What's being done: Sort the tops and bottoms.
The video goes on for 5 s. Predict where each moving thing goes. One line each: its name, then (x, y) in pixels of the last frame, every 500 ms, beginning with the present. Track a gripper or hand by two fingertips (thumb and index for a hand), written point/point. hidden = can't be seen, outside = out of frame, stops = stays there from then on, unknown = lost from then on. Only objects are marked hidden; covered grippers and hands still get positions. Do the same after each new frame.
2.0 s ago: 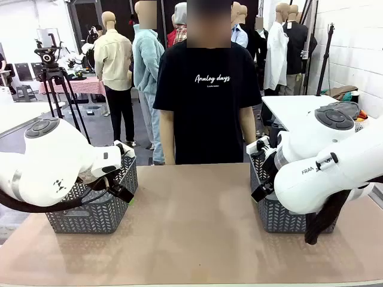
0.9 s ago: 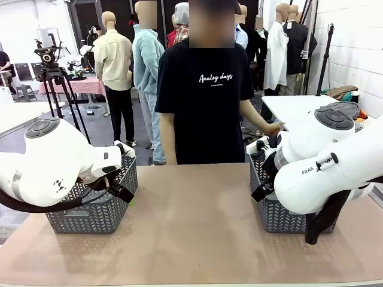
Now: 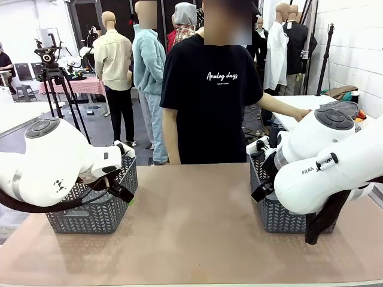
white perforated plastic basket: (341, 124) (322, 103) (248, 111) (198, 127) (187, 144) (189, 166) (191, 189) (186, 186) (179, 177) (164, 127) (181, 99)
black garment: hidden (316, 103) (249, 115) (199, 131) (185, 146) (188, 164) (191, 182) (190, 184) (189, 181) (192, 184) (193, 186)
grey garment: (339, 109) (318, 86) (248, 86) (197, 103) (190, 125) (187, 159) (183, 193) (182, 199) stops
red-orange garment: (345, 116) (323, 93) (253, 97) (199, 115) (191, 136) (192, 169) (194, 202) (194, 207) (193, 206) (193, 208) (193, 210)
yellow garment: (356, 118) (336, 94) (233, 97) (180, 105) hidden hidden hidden hidden hidden hidden hidden
hand on the left: (180, 180)/(176, 188) (207, 138)/(209, 148) (203, 103)/(209, 122) (166, 107)/(168, 127) (167, 114)/(163, 125) (183, 132)/(178, 141) (200, 149)/(193, 157) (193, 142)/(186, 150) (180, 128)/(173, 138) (162, 88)/(154, 101) (166, 70)/(160, 84)
hand on the right: (312, 111)/(311, 120) (294, 88)/(291, 98) (249, 93)/(250, 105) (238, 98)/(240, 112) (232, 106)/(232, 118) (218, 133)/(217, 144) (204, 160)/(203, 169) (207, 159)/(204, 169) (213, 151)/(210, 163) (203, 164)/(211, 174) (215, 160)/(226, 170)
robot's left gripper: (131, 203)/(113, 191) (131, 203)/(113, 191) (130, 200)/(112, 188) (123, 180)/(105, 170) (108, 163)/(92, 155) stops
robot's right gripper: (275, 187)/(255, 201) (275, 187)/(255, 201) (276, 181)/(256, 194) (292, 151)/(269, 160) (307, 133)/(285, 141) stops

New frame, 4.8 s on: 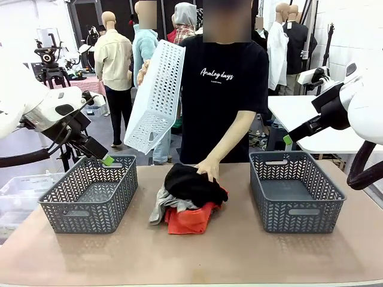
white perforated plastic basket: (156, 97) (219, 103) (283, 108) (319, 116) (316, 127) hidden hidden hidden hidden hidden hidden
black garment: (194, 185) (191, 186) (189, 186) stops
hand on the left: (151, 65)/(142, 79) (190, 78)/(187, 91) (229, 92)/(232, 103) (241, 114)/(244, 122) (213, 148)/(206, 150) (200, 165)/(190, 165) (197, 169)/(190, 173) (194, 174)/(190, 181) stops
hand on the right: (197, 172)/(211, 181) (241, 143)/(248, 152) (286, 114)/(285, 123) (309, 103)/(303, 111) (300, 117)/(294, 124) (289, 133)/(286, 140) (278, 149)/(277, 156) (266, 165)/(269, 172) (265, 167)/(268, 175) (267, 167)/(271, 175) (260, 169)/(263, 176)

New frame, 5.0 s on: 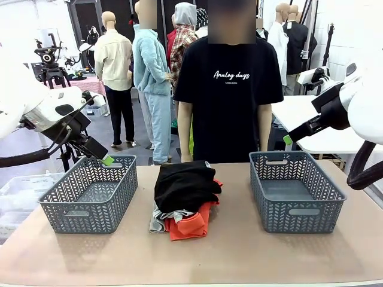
black garment: (187, 187) (187, 187) (187, 187) (187, 187) (187, 187) (187, 186) (193, 169) (200, 148) (207, 127) (203, 132) (200, 139)
hand on the left: (191, 175)/(188, 182) (191, 175)/(188, 182) (193, 175)/(189, 182) (194, 175)/(190, 182) (189, 175)/(185, 183) (181, 177)/(177, 184) (178, 177)/(174, 185) (176, 178)/(172, 186) (174, 178)/(171, 186) stops
hand on the right: (260, 169)/(263, 176) (260, 169)/(263, 176) (261, 169)/(264, 176) (262, 169)/(264, 176) (258, 169)/(261, 177) (251, 171)/(254, 179) (248, 172)/(251, 180) (245, 173)/(248, 181) stops
robot's left gripper: (109, 163)/(93, 155) (110, 163)/(93, 154) (158, 159)/(140, 151) (180, 168)/(160, 163) (190, 182)/(170, 178) (188, 182)/(175, 180) (184, 182)/(180, 181) (193, 149)/(191, 149) (203, 92)/(201, 91) (203, 96)/(201, 96) (203, 96)/(201, 95)

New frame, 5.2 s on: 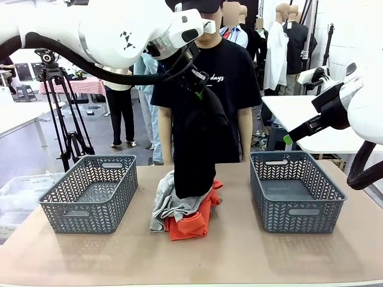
black garment: (198, 142) (199, 142) (200, 142) (200, 142) (200, 142) (200, 142) (200, 142) (200, 142) (257, 114) (282, 136) (297, 162)
hand on the left: (172, 178)/(169, 186) (174, 178)/(170, 186) (181, 178)/(178, 185) outside outside outside outside outside (194, 175)/(190, 183) stops
hand on the right: (242, 173)/(245, 181) (279, 147)/(287, 149) (291, 105)/(296, 109) (285, 121)/(291, 132) (290, 124)/(297, 136) (288, 123)/(296, 137) (287, 123)/(294, 140) (289, 122)/(297, 139) (291, 119)/(300, 136) (294, 118)/(301, 133) (262, 143)/(261, 148)
robot's left gripper: (203, 96)/(201, 95) (203, 96)/(201, 95) (203, 96)/(201, 95) (203, 96)/(201, 95) (203, 96)/(201, 95) (203, 96)/(201, 95) (203, 96)/(201, 95) (205, 96)/(203, 95) (259, 63)/(257, 62) (290, 93)/(288, 92) (307, 124)/(305, 124)
robot's right gripper: (308, 132)/(286, 141) (308, 132)/(286, 141) (308, 132)/(286, 141) (308, 132)/(286, 141) (308, 132)/(286, 141) (312, 128)/(289, 138) (372, 95)/(344, 104) outside/(361, 104) stops

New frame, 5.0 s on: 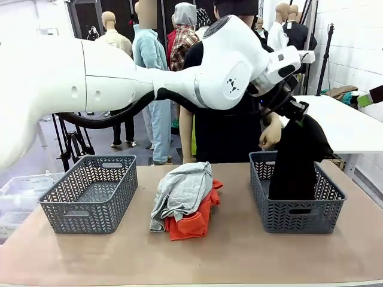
black garment: (297, 162) (282, 179) (280, 183) (284, 184) (288, 187) (291, 192) stops
robot's left gripper: (307, 124)/(305, 124) (281, 158)/(279, 157) (278, 164)/(276, 163) (288, 164)/(286, 163) (299, 169)/(298, 169) (299, 194)/(297, 192) (303, 184)/(293, 178) (306, 180)/(287, 170) stops

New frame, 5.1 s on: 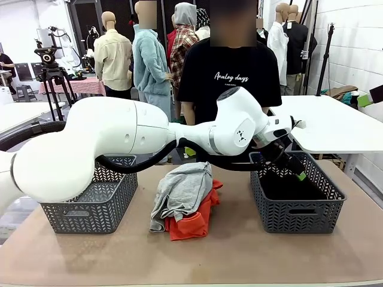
robot's left gripper: (307, 180)/(287, 171) (307, 180)/(287, 171) (308, 155)/(291, 141) (246, 143)/(229, 131) (222, 150)/(204, 134) (216, 145)/(197, 133) (152, 119)/(132, 113) (128, 111)/(108, 102) (125, 107)/(105, 99) stops
robot's right gripper: outside/(360, 103) outside/(360, 103) outside/(360, 102) outside/(360, 102) outside/(360, 102) outside/(360, 102) outside/(360, 102) outside/(360, 102) (359, 97)/(334, 103) (268, 100)/(252, 106) (225, 126)/(211, 131)

